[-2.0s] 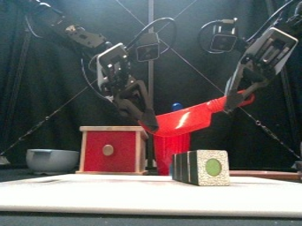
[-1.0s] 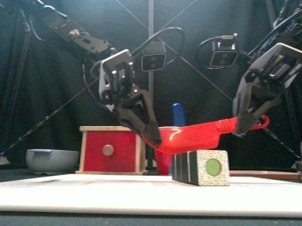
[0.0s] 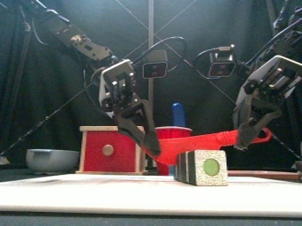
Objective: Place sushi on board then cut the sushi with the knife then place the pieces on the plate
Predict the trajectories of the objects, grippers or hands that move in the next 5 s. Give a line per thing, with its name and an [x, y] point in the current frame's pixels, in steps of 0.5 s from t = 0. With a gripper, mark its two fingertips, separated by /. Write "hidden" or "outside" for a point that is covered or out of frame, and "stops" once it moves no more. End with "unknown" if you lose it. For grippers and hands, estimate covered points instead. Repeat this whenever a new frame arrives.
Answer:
red plastic knife: [205, 145] [204, 151] [203, 158] [201, 146] [207, 130] [212, 129] [214, 135] [213, 145] [212, 156] [211, 163] [211, 141]
robot's left gripper: [143, 151]/[143, 148] [141, 161]/[141, 159] [142, 162]/[142, 162] [141, 148]/[141, 146] [145, 131]/[144, 127] [150, 138]/[150, 134] [149, 146]/[149, 142] [145, 158]/[146, 155] [144, 164]/[144, 162] [145, 163]/[145, 161] [146, 136]/[145, 133]
robot's right gripper: [236, 145]/[234, 146] [238, 158]/[237, 159] [229, 159]/[228, 159] [225, 144]/[224, 145] [238, 121]/[236, 123] [244, 125]/[242, 127] [242, 129]/[240, 131] [246, 153]/[244, 154] [242, 163]/[240, 164] [238, 163]/[237, 164] [236, 134]/[235, 135]

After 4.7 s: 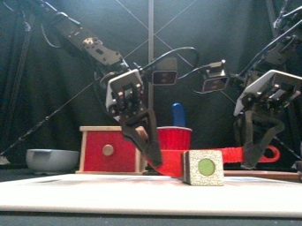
red plastic knife: [211, 161] [211, 129] [218, 127] [218, 130] [217, 131] [217, 132] [218, 139] [223, 163] [225, 158] [221, 132] [215, 101]
toy sushi piece with green centre: [204, 167] [204, 167] [204, 167] [204, 167] [204, 167] [204, 167] [205, 168] [209, 168] [213, 168] stops
robot's left gripper: [146, 156]/[145, 154] [148, 131]/[146, 127] [150, 135]/[148, 130] [149, 138]/[147, 134] [149, 139]/[148, 135] [150, 139]/[148, 135] [148, 146]/[146, 143] [144, 163]/[142, 161] [142, 158]/[140, 154] [149, 127]/[147, 122] [156, 99]/[153, 93]
robot's right gripper: [239, 156]/[237, 157] [244, 126]/[242, 127] [249, 125]/[246, 127] [248, 127]/[245, 129] [248, 127]/[246, 129] [247, 128]/[245, 130] [248, 137]/[246, 139] [256, 160]/[253, 161] [265, 154]/[262, 156] [253, 126]/[250, 128] [237, 103]/[235, 105]

